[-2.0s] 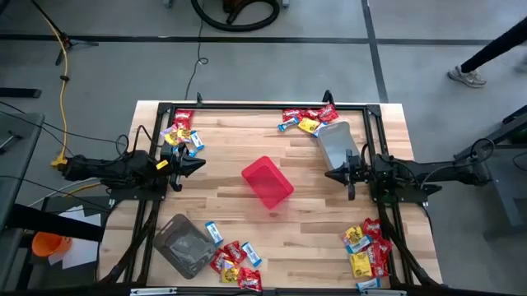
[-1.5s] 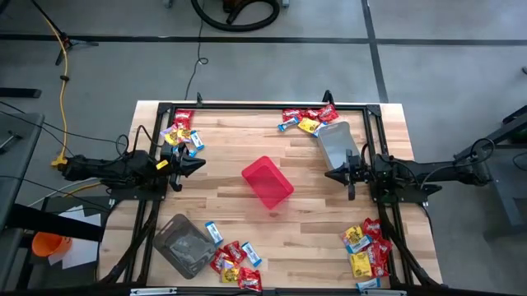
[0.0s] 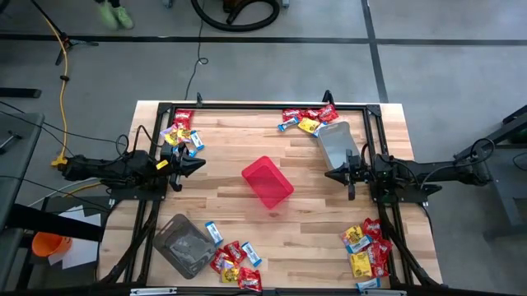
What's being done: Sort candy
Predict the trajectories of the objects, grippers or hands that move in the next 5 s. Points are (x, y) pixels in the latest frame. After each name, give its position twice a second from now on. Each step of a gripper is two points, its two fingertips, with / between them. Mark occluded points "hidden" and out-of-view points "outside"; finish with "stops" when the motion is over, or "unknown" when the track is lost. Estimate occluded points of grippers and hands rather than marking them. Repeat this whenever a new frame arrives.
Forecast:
yellow candy packet: (353, 236) (353, 236) (353, 236) (353, 236) (353, 236) (353, 236) (353, 236) hidden (301, 183) (285, 187) (267, 186)
blue and white candy bar: (358, 244) (358, 244) (358, 244) (358, 244) (358, 244) (358, 244) (359, 243) (356, 244) (350, 248) stops
robot's right gripper: (325, 174)/(325, 174) (325, 172)/(325, 172) (335, 144)/(335, 144) (312, 148)/(312, 148) (339, 207)/(345, 200) (351, 232)/(359, 227) (351, 231)/(358, 225) (352, 225)/(352, 225) (318, 185)/(318, 185) (276, 175)/(276, 175) (267, 185)/(268, 181)

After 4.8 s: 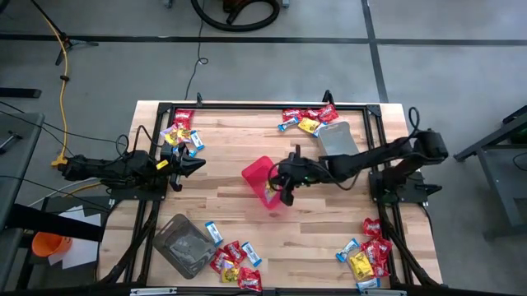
yellow candy packet: (270, 191) (263, 180) stops
yellow candy packet: (184, 135) (184, 135) (184, 135) (184, 135) hidden hidden hidden hidden (216, 123) (249, 165) (262, 183)
robot's left gripper: (206, 162)/(206, 162) (206, 163)/(206, 163) (206, 163)/(206, 163) (198, 147)/(198, 147) (202, 132)/(208, 134) (194, 143)/(203, 142) (181, 137)/(190, 136) (184, 137)/(187, 137) (207, 123)/(207, 123) (252, 176)/(252, 177) (266, 179)/(266, 186)
robot's right gripper: (269, 181)/(269, 181) (265, 186)/(268, 175) (298, 172)/(302, 161) (312, 158)/(319, 152) (318, 141)/(327, 136) (334, 139)/(343, 132) (333, 131)/(342, 125) stops

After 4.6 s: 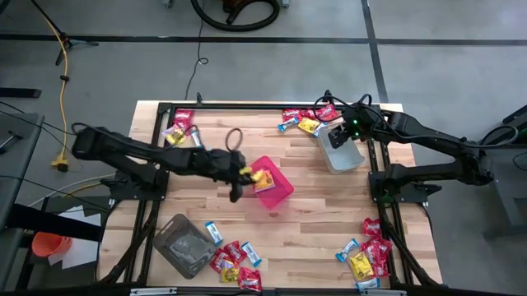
yellow candy packet: (258, 176) (263, 185) (268, 193) stops
yellow candy packet: (174, 135) hidden hidden hidden hidden hidden hidden hidden hidden (184, 139) (185, 140)
robot's left gripper: (257, 180)/(257, 181) (265, 175)/(266, 185) (250, 145)/(254, 156) (241, 137)/(245, 146) (238, 142)/(242, 152) (196, 131)/(206, 135) (166, 138)/(177, 135) (164, 141)/(173, 135) (166, 140)/(173, 136) (178, 133)/(178, 133) (207, 121)/(207, 121)
robot's right gripper: (332, 131)/(341, 126) (332, 133)/(341, 128) (327, 136)/(335, 130) (309, 145)/(312, 135) (309, 142)/(312, 132) (307, 140)/(311, 131) (300, 145)/(305, 135) stops

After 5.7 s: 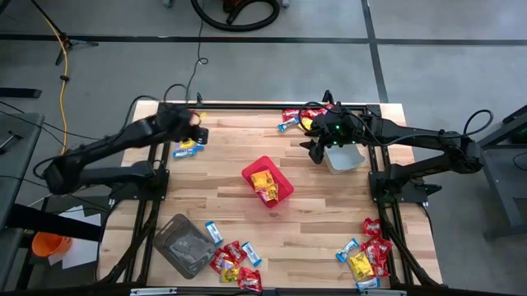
yellow candy packet: (186, 142) (186, 142) (187, 142) hidden (226, 118) (263, 171) (264, 170) (266, 183) stops
robot's left gripper: (197, 130)/(202, 131) (183, 138)/(195, 140) (185, 142)/(194, 144) (190, 130)/(191, 130) (229, 121)/(229, 121) (264, 171)/(264, 171) (264, 170)/(264, 172) (262, 165)/(262, 176) (237, 110)/(241, 120) stops
robot's right gripper: (300, 144)/(304, 135) (300, 144)/(305, 135) (300, 144)/(305, 135) (300, 145)/(305, 136) (299, 145)/(303, 136) (295, 153)/(297, 145) (295, 154)/(297, 146) (295, 154)/(297, 146) (295, 123)/(300, 114) (299, 115)/(307, 108) (302, 128)/(310, 122)

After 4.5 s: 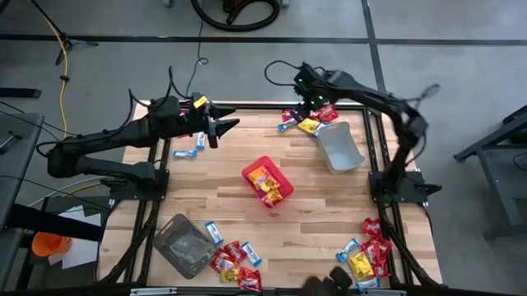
yellow candy packet: (309, 125) (309, 125) (310, 126) (305, 134) (295, 149) (287, 160) (278, 162) (269, 172) (270, 177) (271, 183) (271, 185)
robot's left gripper: (236, 111)/(240, 120) (236, 111)/(239, 120) (236, 111)/(239, 120) (236, 112)/(240, 121) (237, 111)/(240, 121) (238, 114)/(240, 124) (237, 114)/(240, 124) (237, 114)/(240, 124) (238, 114)/(241, 124) (247, 137)/(249, 147) (258, 166)/(257, 177)
robot's right gripper: (299, 115)/(307, 108) (302, 128)/(310, 122) (303, 129)/(309, 124) (301, 116)/(301, 116) (289, 131)/(289, 131) (286, 162)/(286, 161) (276, 167)/(276, 167) (271, 180)/(271, 170) (284, 186)/(282, 171) (315, 184)/(314, 171) (302, 178)/(299, 163)

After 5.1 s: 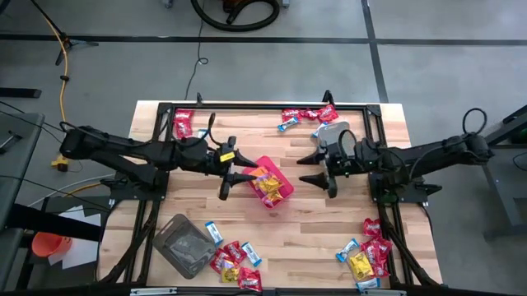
yellow candy packet: (360, 266) (360, 266) (360, 266) (360, 266) (360, 266) (361, 266) (361, 266) (350, 254) (301, 203) (284, 182) (277, 171)
robot's left gripper: (259, 167)/(258, 176) (259, 164)/(259, 165) (254, 168)/(254, 168) (254, 167)/(254, 167) (254, 167)/(254, 167) (254, 167)/(254, 167) (254, 167)/(254, 167) (254, 165)/(254, 165) stops
robot's right gripper: (298, 178)/(296, 164) (285, 174)/(284, 166) (281, 166)/(281, 166) (290, 197)/(290, 197) (346, 254)/(349, 249) (356, 269)/(364, 259) (358, 268)/(365, 259) (352, 257)/(352, 257) (295, 201)/(295, 201) (276, 175)/(276, 174) (274, 171)/(275, 167)

